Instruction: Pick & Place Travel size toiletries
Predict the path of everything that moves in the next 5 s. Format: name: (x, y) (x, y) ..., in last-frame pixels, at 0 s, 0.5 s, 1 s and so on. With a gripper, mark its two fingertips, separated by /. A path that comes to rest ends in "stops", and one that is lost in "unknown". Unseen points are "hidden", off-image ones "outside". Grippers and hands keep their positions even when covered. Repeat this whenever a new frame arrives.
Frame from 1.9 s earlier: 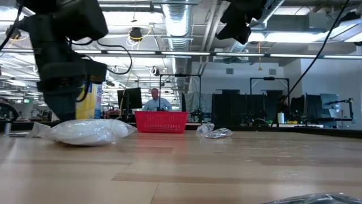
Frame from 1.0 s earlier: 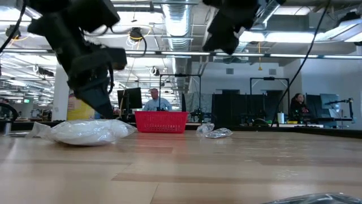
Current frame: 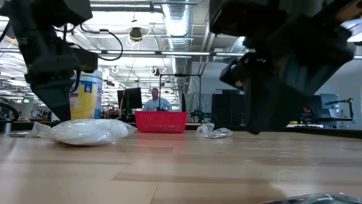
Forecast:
black comb in clear wrapper: (317, 203) (317, 203) (317, 203) (317, 203) (241, 195) (141, 189) (119, 186) (148, 170) (160, 155) (167, 146) (167, 146)
flat dark wrapped packet: (41, 134) (54, 134) (98, 137) (98, 137) (98, 137) (98, 137) (98, 137) hidden hidden hidden hidden
robot's left gripper: (69, 123)/(69, 123) (70, 140)/(70, 140) (117, 121)/(117, 121) (109, 47)/(109, 47) (110, 20)/(110, 20) (128, 27)/(128, 27) (94, 62)/(94, 62) (153, 177)/(153, 177) (154, 95)/(154, 95) (144, 35)/(144, 35) (128, 69)/(128, 69)
robot's right gripper: (285, 125)/(263, 129) outside (343, 59)/(312, 78) (361, 103)/(323, 116) outside (351, 199)/(317, 194) (319, 143)/(289, 149) (225, 128)/(215, 130) (204, 94)/(202, 94) (190, 7)/(190, 10) (181, 10)/(183, 12)

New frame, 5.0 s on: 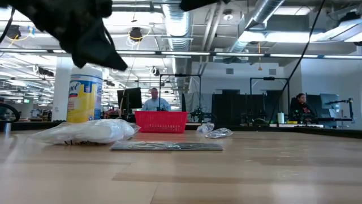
white item in plastic bag: (88, 132) (88, 132) (88, 132) (88, 132) (88, 132) (88, 132) (88, 132) (85, 132) (81, 133) stops
robot's left gripper: (128, 69)/(128, 69) (144, 19)/(144, 19) (134, 1)/(134, 1) (137, 13)/(137, 13) (133, 18)/(133, 18) (121, 35)/(121, 35) (88, 103)/(88, 103) (88, 126)/(88, 126) (104, 95)/(104, 95) (91, 119)/(91, 119) (110, 137)/(110, 137)
robot's right gripper: (181, 10)/(183, 12) outside outside outside (179, 4)/(181, 8) (178, 32)/(179, 35) (180, 42)/(181, 45) (180, 42)/(180, 45) (180, 42)/(181, 45) (180, 42)/(181, 46) (184, 42)/(185, 46)

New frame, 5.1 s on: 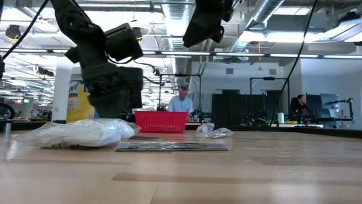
flat dark wrapped packet: (129, 137) (142, 136) stops
robot's left gripper: (122, 135)/(122, 135) (142, 122)/(142, 122) (142, 109)/(142, 109) (136, 110)/(136, 110) (132, 107)/(132, 107) (131, 86)/(131, 86) (121, 105)/(121, 105) (125, 122)/(125, 122) (126, 119)/(126, 119) (123, 136)/(123, 136) (128, 128)/(128, 128)
robot's right gripper: (186, 42)/(186, 46) (187, 45)/(188, 48) (178, 44)/(179, 47) (170, 43)/(172, 45) (173, 44)/(175, 47) (179, 33)/(180, 37) (183, 64)/(185, 67) (184, 65)/(187, 71) (163, 82)/(168, 86) (159, 109)/(165, 112) (160, 112)/(168, 116)

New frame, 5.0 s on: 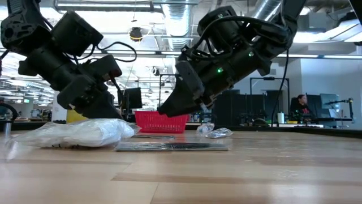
robot's left gripper: (128, 128)/(128, 128) (128, 128)/(128, 128) (126, 131)/(126, 131) (125, 132)/(125, 132) (123, 143)/(123, 143) (130, 129)/(130, 129) (133, 126)/(133, 126) (133, 126)/(133, 126) (132, 133)/(132, 133) (127, 139)/(127, 139) (127, 133)/(127, 133)

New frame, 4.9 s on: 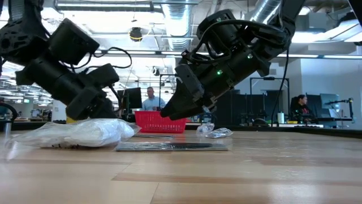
flat dark wrapped packet: (141, 136) (142, 136) (142, 136) (142, 134) (142, 134) (142, 134) (142, 134) (142, 134) (141, 133) (138, 132) (134, 131)
robot's left gripper: (125, 136)/(125, 136) (133, 124)/(133, 124) (126, 132)/(126, 132) (123, 136)/(123, 136) (123, 136)/(123, 136) (123, 136)/(123, 136) (122, 137)/(122, 137) (122, 137)/(122, 137) (122, 137)/(122, 137) (123, 136)/(123, 136) (125, 135)/(125, 135)
robot's right gripper: (162, 115)/(171, 119) (163, 116)/(171, 119) (163, 116)/(171, 119) (164, 117)/(172, 121) (166, 121)/(176, 129) (164, 118)/(174, 128) (164, 118)/(174, 129) (147, 131)/(159, 141) (140, 132)/(151, 143) (136, 127)/(147, 140) (130, 121)/(141, 135)

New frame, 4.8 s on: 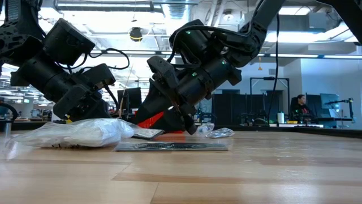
flat dark wrapped packet: (136, 131) (130, 130) (124, 129) (122, 129) (125, 130) (131, 132) (134, 133) (140, 121) (147, 97) (140, 65) (132, 33)
robot's left gripper: (123, 136)/(123, 136) (125, 134)/(125, 134) (126, 134)/(126, 134) (126, 133)/(126, 133) (127, 131)/(127, 131) (127, 131)/(127, 131) (127, 109)/(127, 109) (112, 90)/(112, 90) (109, 89)/(109, 89) (113, 65)/(110, 59) (109, 31)/(99, 18)
robot's right gripper: (133, 124)/(144, 137) (127, 121)/(140, 134) (131, 124)/(139, 132) (133, 126)/(139, 132) (134, 127)/(138, 130) (137, 129)/(137, 130) (138, 131)/(138, 131) (134, 120)/(134, 120) (151, 86)/(151, 86) (141, 31)/(141, 31) outside

